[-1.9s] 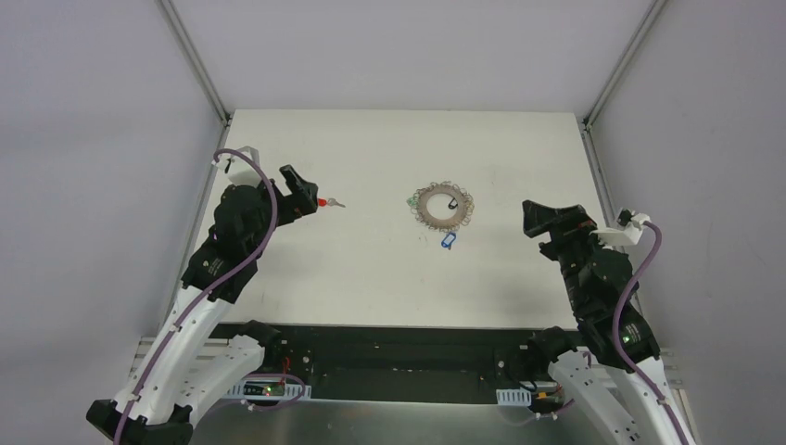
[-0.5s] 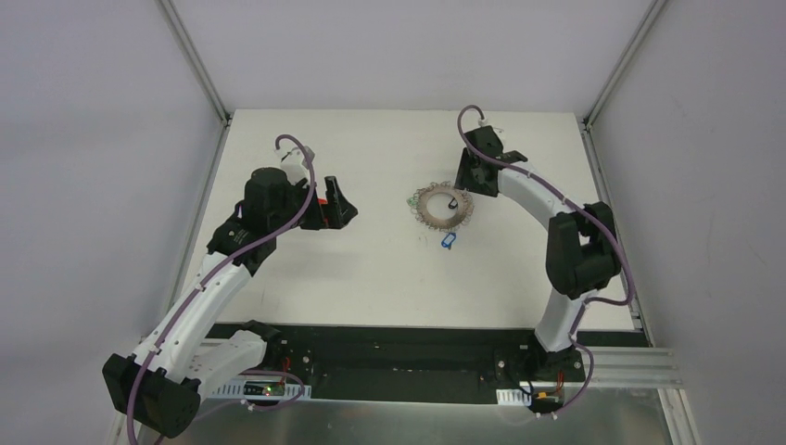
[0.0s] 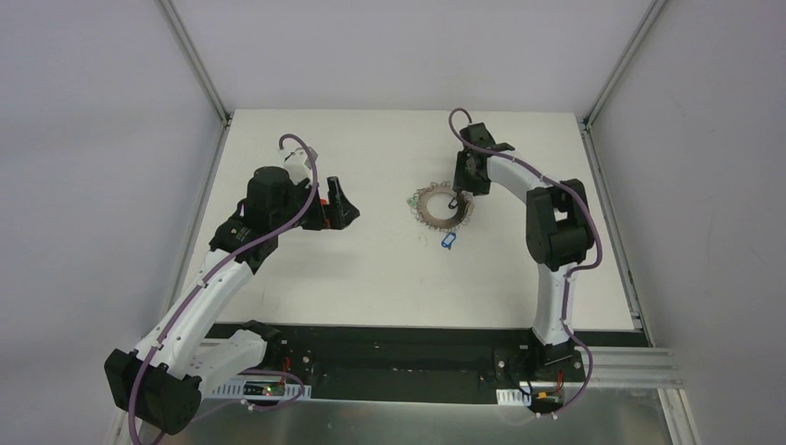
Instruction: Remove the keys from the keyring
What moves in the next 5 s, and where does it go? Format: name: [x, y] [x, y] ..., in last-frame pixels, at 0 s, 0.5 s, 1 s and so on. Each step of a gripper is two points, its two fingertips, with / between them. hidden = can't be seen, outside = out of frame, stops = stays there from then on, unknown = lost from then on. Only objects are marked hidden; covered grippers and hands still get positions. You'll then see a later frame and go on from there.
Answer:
large metal keyring disc: [442, 205] [438, 193] [433, 206] [420, 208] [396, 216] [386, 224] [388, 228] [397, 223] [410, 214] [423, 205] [414, 192]
key with blue tag: [448, 240] [424, 214] [410, 229] [390, 227] hidden [355, 253] [357, 253] [369, 249] [389, 245] [409, 240] [386, 228]
key with green tag: [413, 200] [438, 174] [448, 212] [442, 233] [420, 235] [407, 249] [402, 255] [414, 247] [431, 238] [449, 229] [446, 216]
key with yellow tag: hidden [451, 214] [446, 200] [426, 202] [400, 214] [383, 219] [381, 224] [384, 220] [387, 210] [390, 199] [372, 184]
key with black tag: [453, 204] hidden hidden [427, 204] [407, 212] [393, 216] [391, 222] [392, 220] [395, 212] [398, 203] [382, 190]
robot's left gripper: [328, 208]/[359, 210] [329, 209]/[359, 211] [333, 209]/[362, 211] [355, 209]/[375, 220] [361, 207]/[378, 229] [372, 224]/[373, 225] [369, 226]/[370, 229] [375, 231]/[376, 234] [370, 215]/[378, 239] stops
robot's right gripper: [461, 191]/[475, 193] [462, 200]/[462, 200] [441, 176]/[441, 176] [429, 178]/[429, 178] [398, 192]/[398, 192] [376, 194]/[392, 194] [413, 231]/[429, 223] [406, 244]/[419, 227] [410, 237]/[414, 232] [424, 200]/[428, 195] [407, 163]/[410, 157]

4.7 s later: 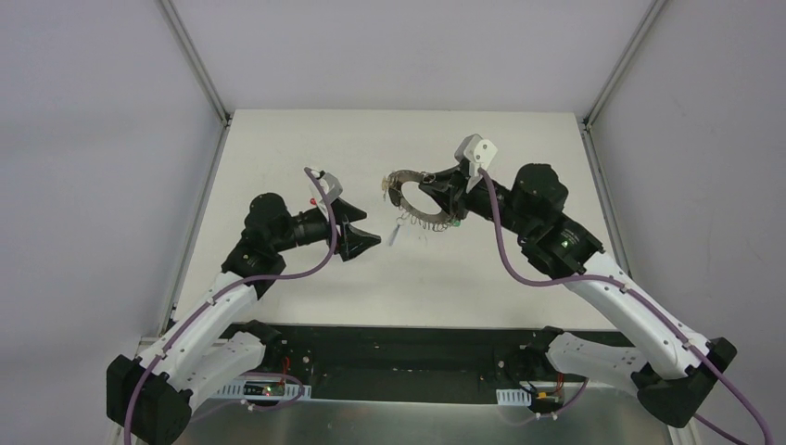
large metal keyring disc: [425, 199] [404, 186] [386, 176] [381, 183] [381, 187] [381, 189] [381, 189] [401, 201] [369, 239] [362, 258] [376, 272]
key with blue tag: [394, 234] [379, 223] [365, 215] [359, 218] [364, 223] [366, 224] [366, 223] [369, 218] hidden hidden hidden
key with green tag: [453, 222] [440, 210] [428, 200] [423, 206] [422, 209] [422, 210] [422, 210] [433, 227] [363, 246] hidden hidden
key with yellow tag: [384, 187] [362, 181] [343, 178] [338, 186] [338, 190] [338, 191] [339, 191] [364, 190] hidden [382, 299] hidden
key with black tag: [394, 195] [372, 185] [353, 178] [349, 185] [349, 189] [349, 191] [350, 191] [375, 193] hidden [373, 294] hidden
robot's left gripper: [369, 213]/[381, 236] [368, 213]/[381, 238] [365, 206]/[379, 236] [366, 205]/[377, 233] [372, 219]/[374, 227] [372, 218]/[376, 230] [374, 223]/[376, 228] [373, 221]/[374, 222] [366, 232]/[367, 233] [362, 236]/[363, 238] [368, 241]/[368, 243]
robot's right gripper: [420, 183]/[424, 177] [398, 155]/[401, 149] [391, 155]/[394, 149] [385, 165]/[387, 159] [384, 171]/[386, 165] [384, 170]/[386, 165] [385, 170]/[387, 164] [409, 180]/[412, 175] [436, 219]/[453, 214] [424, 244]/[435, 232] [409, 253]/[414, 240]

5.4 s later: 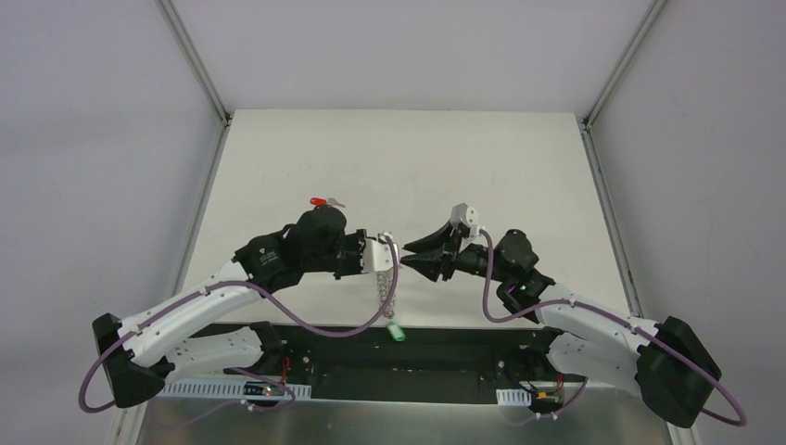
key with green tag: [395, 332] [415, 317] [398, 315] [401, 322] [408, 315] [409, 310] [408, 312] [408, 315] [410, 318] [411, 321] hidden
robot's left gripper: [374, 255]/[374, 256] [381, 261]/[381, 262] [383, 261]/[383, 263] [383, 260]/[383, 262] [383, 258]/[383, 260] [383, 258]/[383, 260] [384, 259]/[384, 260] [383, 259]/[383, 261] [384, 257]/[384, 259] [388, 264]/[388, 266] [386, 250]/[386, 252]
robot's right gripper: [400, 258]/[403, 247] [387, 267]/[388, 258] [388, 270]/[389, 262] [387, 278]/[389, 270] [385, 276]/[388, 267] [391, 278]/[393, 268] [385, 276]/[387, 266] [380, 269]/[381, 263] [387, 264]/[387, 264] [394, 279]/[394, 279] [410, 270]/[413, 262]

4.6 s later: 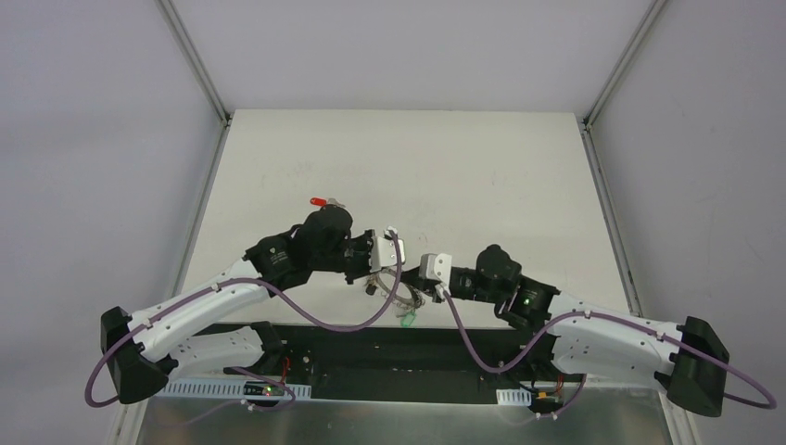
large metal keyring disc: [395, 288] [391, 285] [386, 282] [380, 279] [386, 275] [393, 271] [401, 267] [400, 270] [395, 272] [378, 270] [378, 278]
key with yellow tag: hidden hidden hidden [360, 303] [371, 303] [382, 303] [394, 303] [384, 300] [370, 297] [350, 292] [350, 291]
robot's right gripper: [396, 278]/[396, 275] [411, 267]/[415, 259] [398, 267]/[401, 259] [384, 265]/[387, 256] [385, 257]/[385, 257] [396, 254]/[396, 254] [403, 245]/[403, 245] [407, 245]/[407, 245] [394, 251]/[394, 251] [402, 262]/[406, 253] [398, 271]/[400, 263]

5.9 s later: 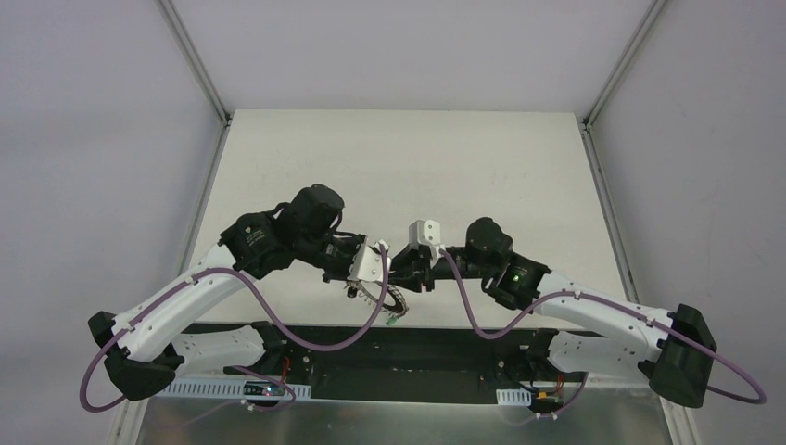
large metal keyring disc: [377, 291] [384, 288] [391, 282] [377, 287] [384, 288] [382, 293] [370, 298] [376, 289] [415, 288] [445, 285] [445, 285]
key with green tag: [392, 320] [397, 317] [400, 314] [373, 326] [390, 322] [391, 327] [361, 339] [372, 328] [389, 309] [405, 300] [405, 300]
key with yellow tag: [350, 289] hidden hidden hidden hidden hidden [382, 286] hidden [437, 277] [447, 275] [447, 275]
key with black tag: [352, 294] hidden hidden hidden hidden hidden hidden hidden [422, 280] [432, 279] [432, 279]
robot's left gripper: [375, 274]/[374, 276] [375, 275]/[374, 277] [376, 261]/[376, 262] [376, 261]/[375, 263] [378, 266]/[377, 268] [378, 268]/[377, 270] [375, 270]/[374, 272] [376, 262]/[376, 264] [377, 271]/[377, 272] [375, 265]/[375, 267] [338, 224]/[339, 224]
robot's right gripper: [379, 278]/[379, 269] [373, 277]/[373, 277] [387, 258]/[387, 258] [393, 256]/[397, 246] [390, 270]/[392, 259] [378, 279]/[378, 267] [373, 275]/[373, 275] [381, 260]/[381, 260] [405, 222]/[405, 222] [427, 218]/[427, 218] [447, 233]/[468, 231]

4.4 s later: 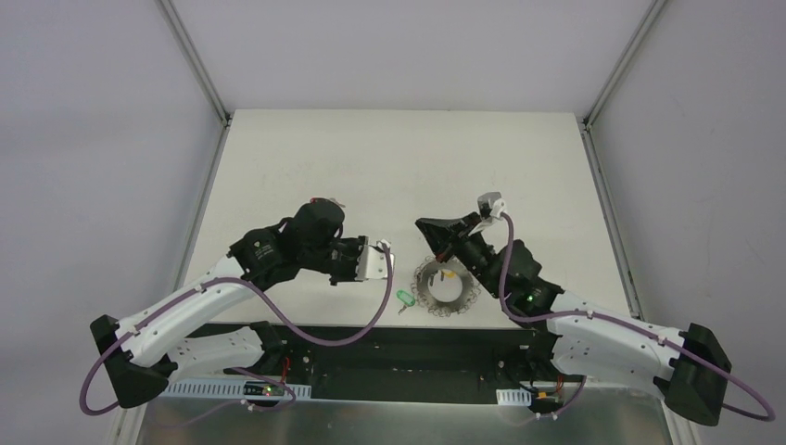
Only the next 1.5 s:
robot's left gripper: [376, 269]/[376, 271] [347, 231]/[348, 231] [313, 215]/[339, 206] [286, 189]/[321, 178]
robot's right gripper: [419, 219]/[419, 219] [445, 228]/[464, 225] [441, 241]/[472, 238] [445, 221]/[482, 218]

